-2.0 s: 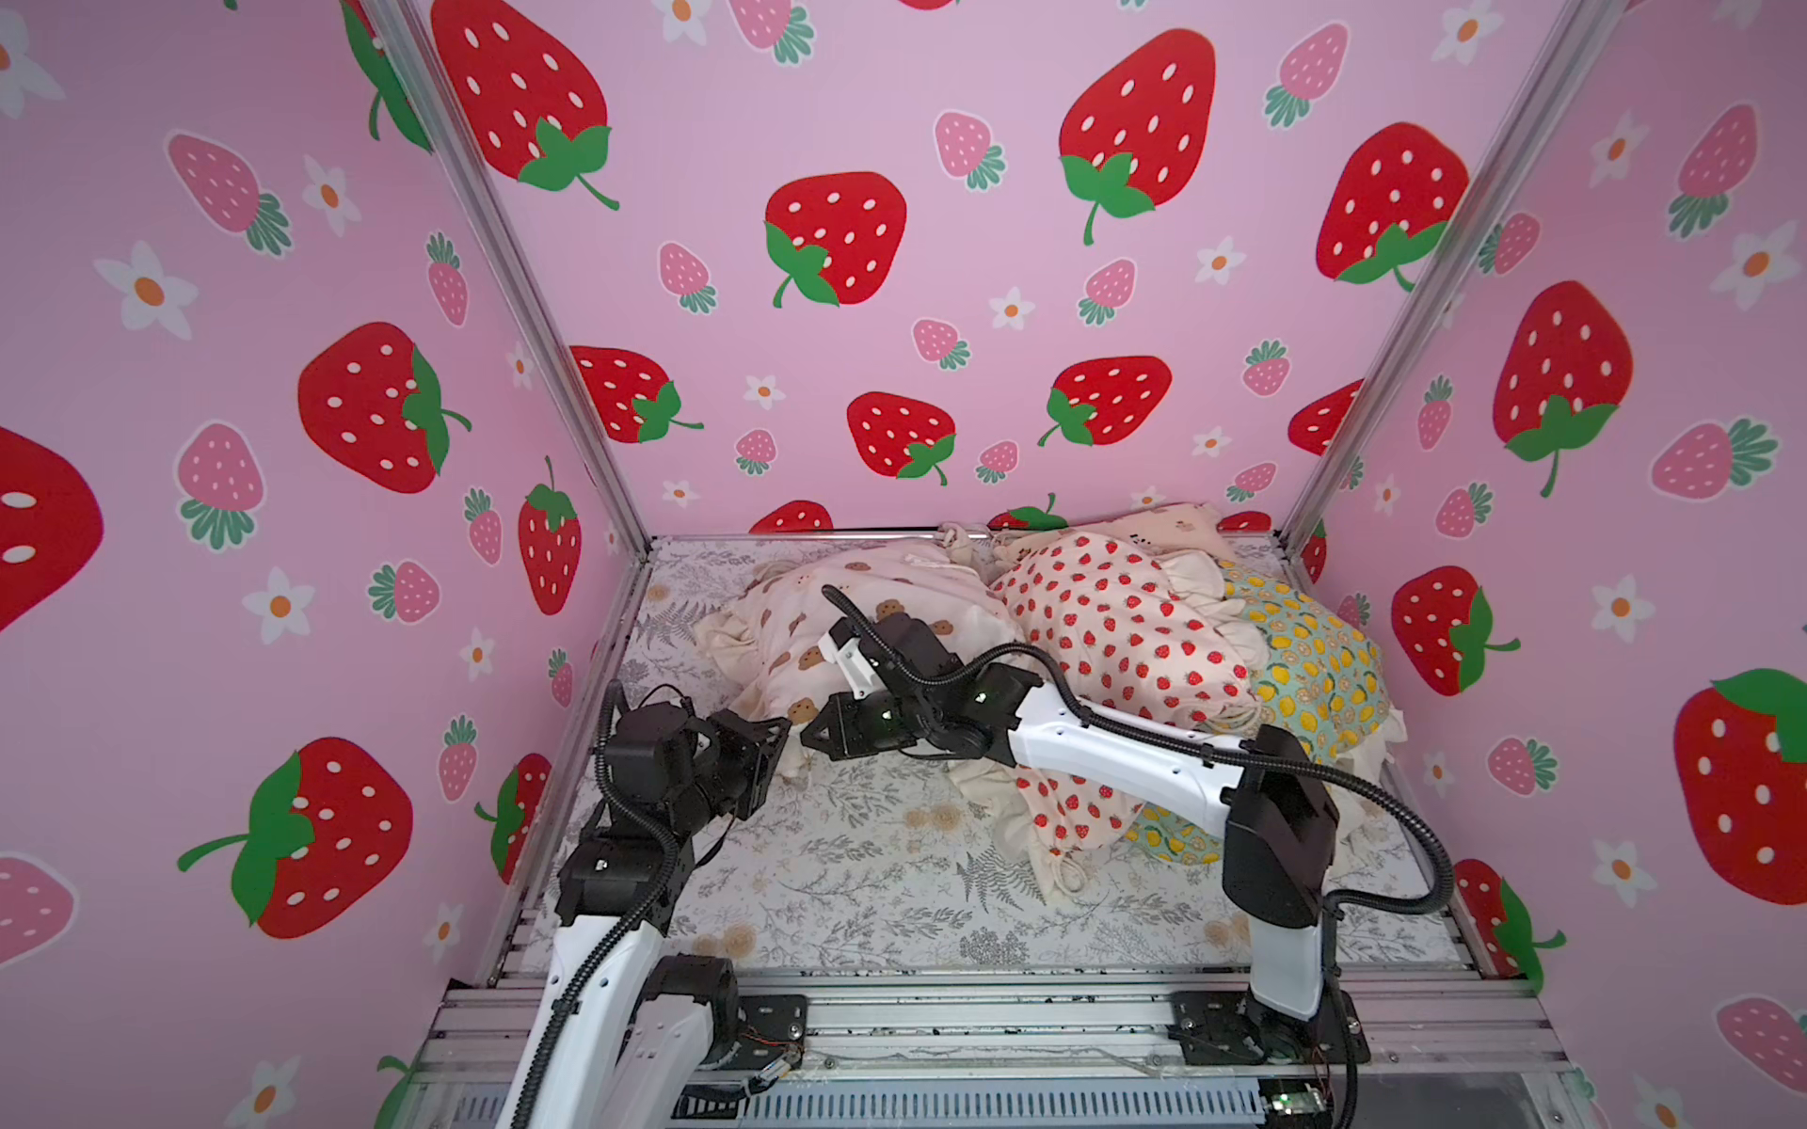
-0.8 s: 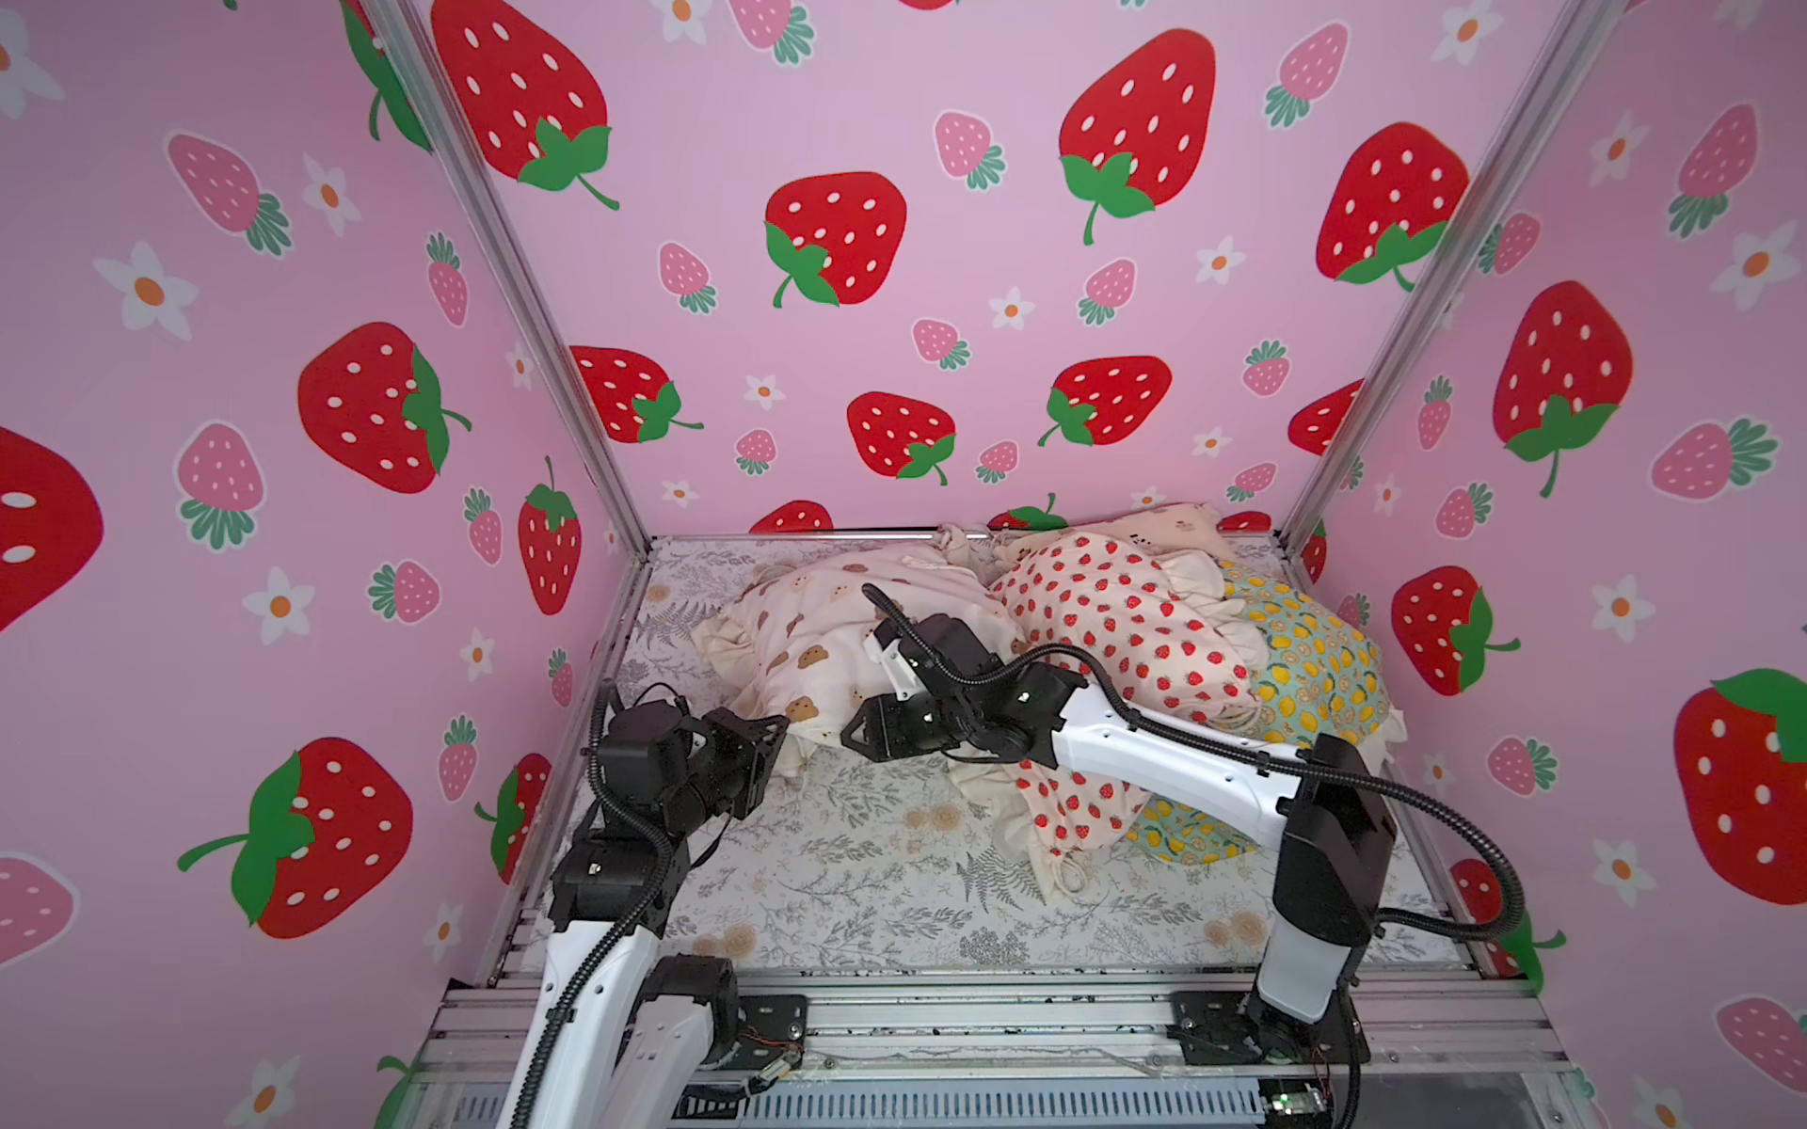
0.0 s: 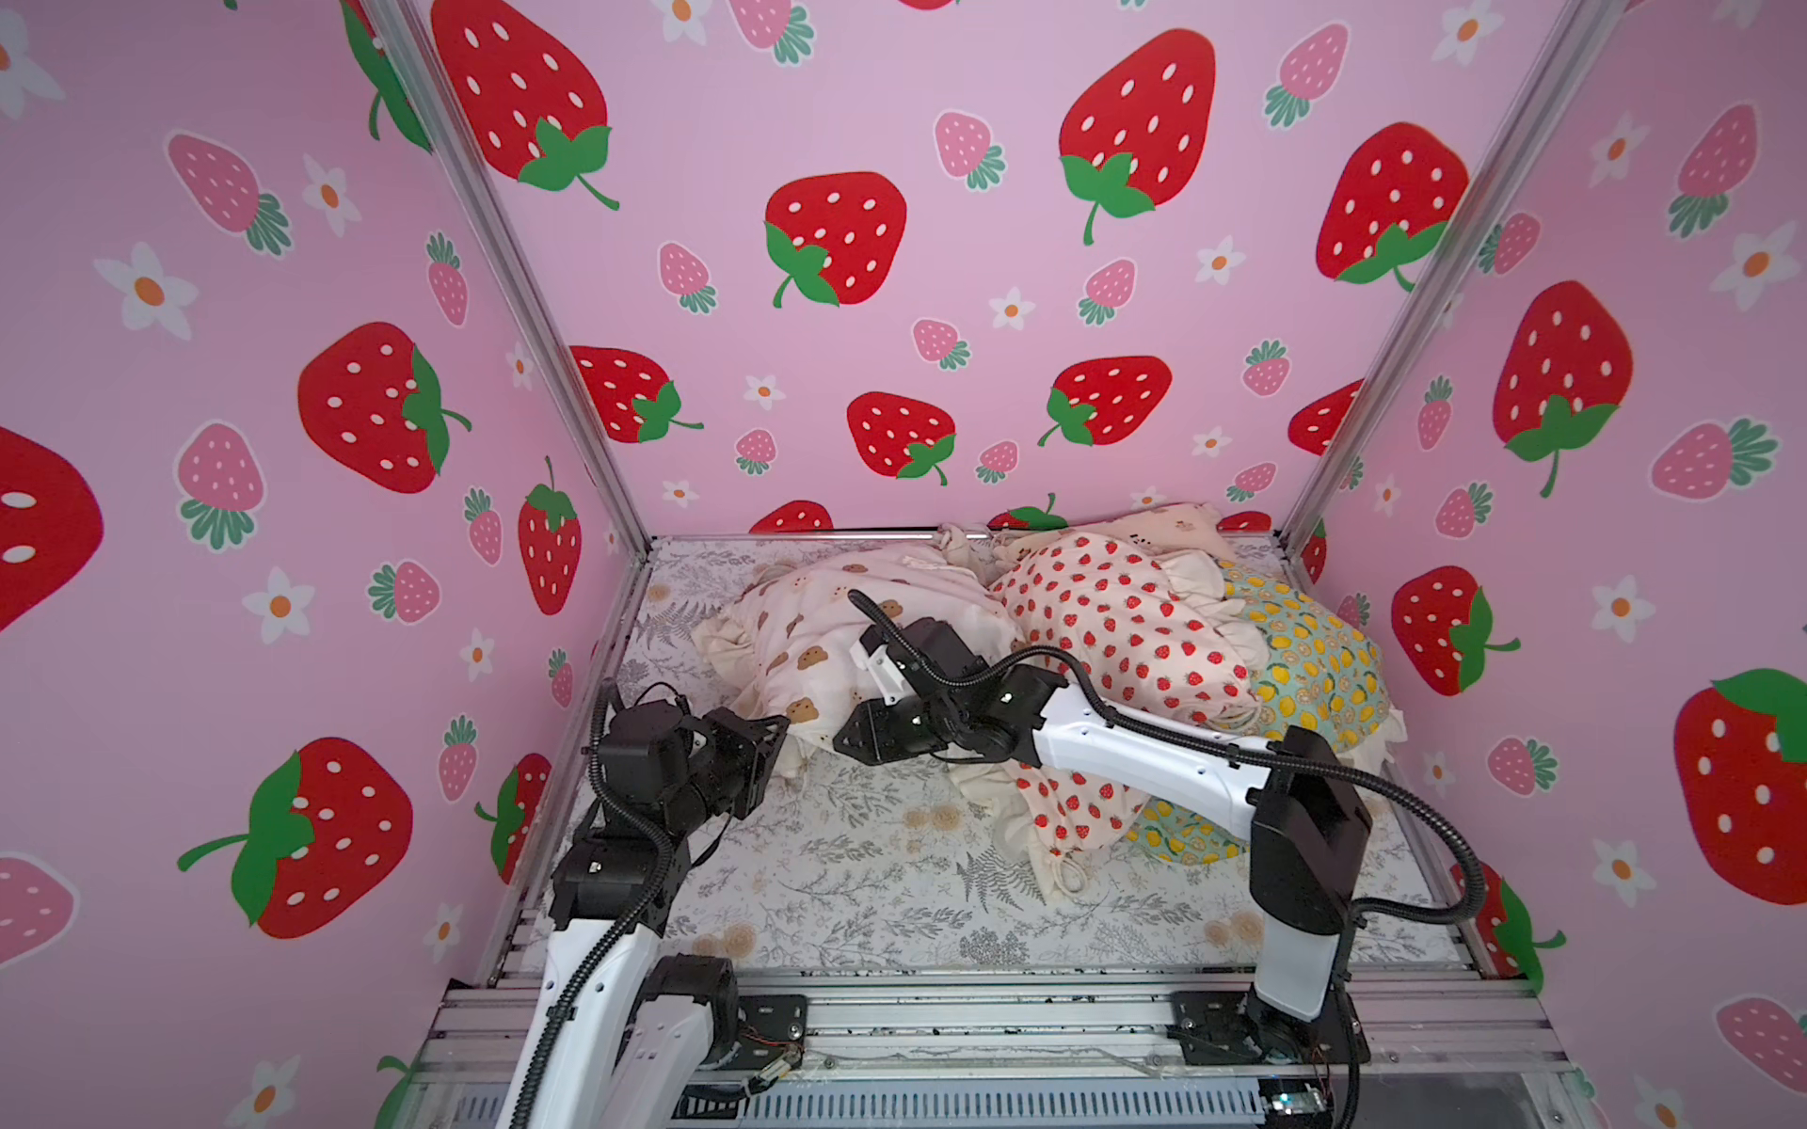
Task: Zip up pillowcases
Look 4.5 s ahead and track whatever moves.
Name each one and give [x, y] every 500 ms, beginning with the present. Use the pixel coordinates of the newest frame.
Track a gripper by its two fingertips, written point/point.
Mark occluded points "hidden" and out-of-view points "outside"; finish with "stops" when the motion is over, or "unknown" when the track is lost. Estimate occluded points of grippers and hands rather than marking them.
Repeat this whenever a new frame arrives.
cream pillow with brown print: [850, 649] [850, 649] [847, 652] [831, 652] [816, 653] [809, 664] [805, 700] stops
left gripper: [788, 717]/[785, 725] [788, 717]/[785, 725] [774, 711]/[771, 720] [718, 701]/[715, 709] [683, 702]/[680, 710] [669, 704]/[665, 717] [687, 693]/[683, 726] [730, 685]/[746, 717] [753, 710]/[774, 739] [768, 707]/[796, 731]
right gripper: [833, 737]/[833, 745] [836, 737]/[838, 745] [853, 737]/[853, 745] [887, 713]/[890, 721] [928, 692]/[931, 700] [959, 674]/[963, 688] [1049, 628]/[1053, 664] [1244, 650]/[1230, 687] [1226, 687]/[1215, 724] [1218, 681]/[1209, 718]

